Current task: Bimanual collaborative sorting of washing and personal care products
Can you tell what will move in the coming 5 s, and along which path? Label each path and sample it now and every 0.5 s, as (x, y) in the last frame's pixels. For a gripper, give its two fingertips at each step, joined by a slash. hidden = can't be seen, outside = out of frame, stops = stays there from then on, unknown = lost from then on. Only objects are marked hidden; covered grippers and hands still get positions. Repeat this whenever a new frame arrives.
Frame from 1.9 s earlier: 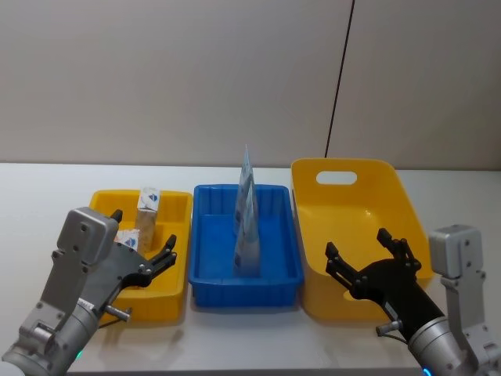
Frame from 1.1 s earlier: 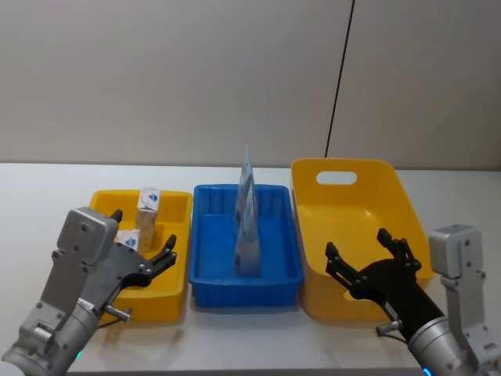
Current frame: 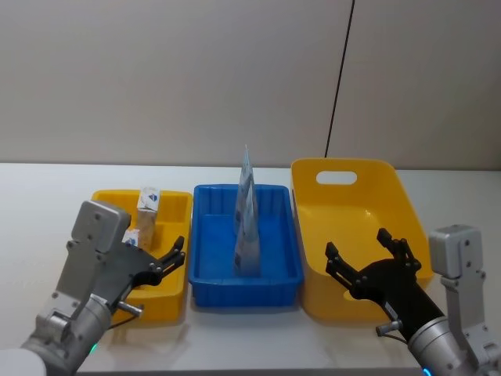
red-and-white patterned soap box: (128, 259) (128, 259) (128, 259) (128, 259) (128, 259) (128, 259) (128, 259) (129, 259) (129, 255) (125, 235) (122, 215)
robot's left gripper: (130, 219)/(179, 241) (127, 234)/(177, 251) (120, 247)/(170, 261) (114, 250)/(162, 263) (100, 248)/(149, 259) (99, 248)/(145, 257) (99, 250)/(144, 257) (108, 250)/(144, 256) (121, 251)/(139, 254) (120, 239)/(138, 243) (113, 201)/(132, 210)

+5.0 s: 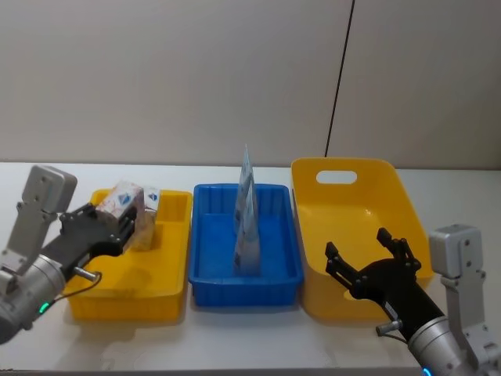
red-and-white patterned soap box: (122, 215) (132, 201) (163, 212) (210, 245) (252, 284) (258, 295) (259, 298) stops
robot's left gripper: (113, 201)/(132, 210) (126, 185)/(143, 199) (161, 197)/(175, 215) (213, 229)/(223, 250) (251, 264)/(259, 284) (255, 275)/(263, 295) (257, 278)/(265, 298) stops
robot's right gripper: (328, 245)/(379, 230) (328, 245)/(379, 230) (328, 245)/(379, 230) (328, 245)/(379, 230) (328, 245)/(379, 230) (328, 245)/(379, 230) (328, 245)/(379, 230) (328, 246)/(376, 227) (326, 252)/(367, 225) (339, 272)/(368, 236) (360, 293)/(382, 251)

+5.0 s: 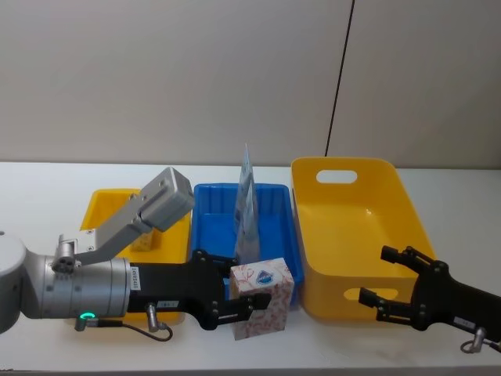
red-and-white patterned soap box: (261, 298) (261, 298) (261, 298) (261, 298) (250, 296) (240, 296) (242, 296) (247, 295) (248, 291) (249, 285) (250, 281)
robot's left gripper: (259, 277)/(267, 299) (259, 277)/(267, 299) (259, 277)/(267, 299) (259, 277)/(267, 299) (258, 276)/(266, 297) (258, 277)/(265, 299) (260, 275)/(267, 296) (266, 274)/(273, 295) (269, 270)/(277, 291) (268, 263)/(275, 284) (267, 257)/(275, 278)
robot's right gripper: (360, 293)/(382, 251) (348, 294)/(369, 250) (318, 300)/(338, 254) (291, 307)/(308, 258) (273, 308)/(288, 258) (256, 308)/(269, 257) (267, 306)/(278, 254) (297, 312)/(306, 260) (311, 324)/(317, 270) (298, 325)/(304, 272) (285, 324)/(292, 271)

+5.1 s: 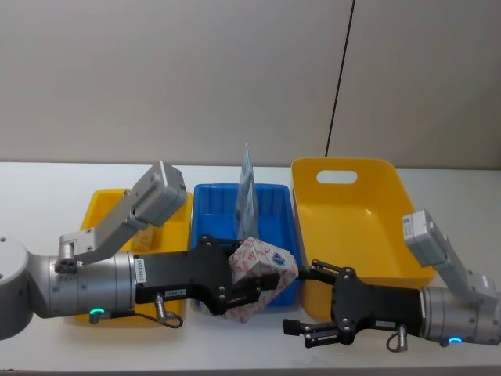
red-and-white patterned soap box: (250, 280) (257, 280) (261, 280) (264, 280) (265, 280) (265, 278) (266, 278) (269, 275) (275, 270) (278, 271) (284, 276)
robot's left gripper: (268, 257)/(276, 278) (275, 257)/(283, 278) (280, 256)/(288, 278) (283, 258)/(290, 279) (284, 258)/(292, 280) (284, 257)/(291, 279) (285, 258)/(292, 279) (285, 257)/(292, 279) (282, 248)/(297, 292) (279, 243)/(298, 298) (279, 242)/(298, 297)
robot's right gripper: (283, 324)/(290, 271) (274, 322)/(281, 270) (265, 320)/(273, 267) (253, 321)/(262, 269) (242, 322)/(250, 270) (238, 317)/(247, 266) (241, 304)/(249, 267) (247, 294)/(252, 273) (252, 289)/(255, 270) (253, 292)/(256, 272) (261, 299)/(263, 278)

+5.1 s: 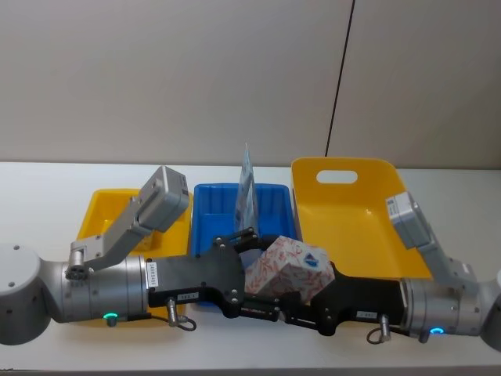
red-and-white patterned soap box: (286, 277) (308, 277) (339, 277) (364, 264) (376, 238) (374, 219) (369, 213) (363, 210) (359, 210) (358, 214) hidden
robot's left gripper: (279, 242)/(298, 297) (279, 242)/(298, 297) (279, 242)/(298, 297) (279, 242)/(298, 297) (279, 242)/(298, 297) (279, 242)/(298, 297) (279, 242)/(298, 297) (279, 242)/(298, 297) (278, 242)/(297, 297) (269, 240)/(289, 295) (255, 235)/(277, 290)
robot's right gripper: (263, 300)/(266, 279) (285, 298)/(287, 278) (317, 298)/(319, 278) (343, 282)/(348, 264) (354, 254)/(362, 239) (354, 231)/(367, 220) (352, 216)/(368, 208) (351, 204)/(369, 199) (342, 196)/(376, 191) (330, 192)/(375, 187) (311, 181)/(356, 178)

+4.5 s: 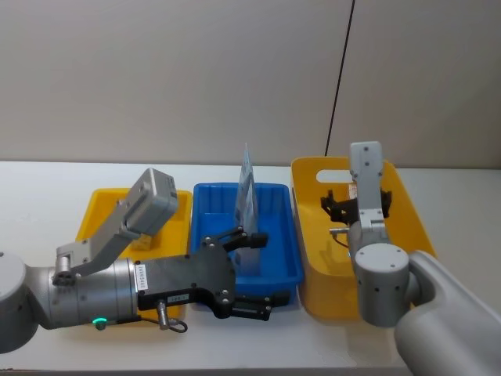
robot's left gripper: (269, 240)/(289, 295) (255, 235)/(277, 290) (245, 233)/(267, 289) (241, 233)/(265, 289) stops
robot's right gripper: (330, 192)/(375, 187) (311, 181)/(356, 178) (303, 176)/(347, 173) (301, 176)/(346, 172) (308, 186)/(355, 180) (311, 201)/(358, 191) (293, 220)/(339, 207) (265, 238)/(309, 222) (240, 243)/(284, 225) (225, 230)/(269, 213) (223, 218)/(263, 204)

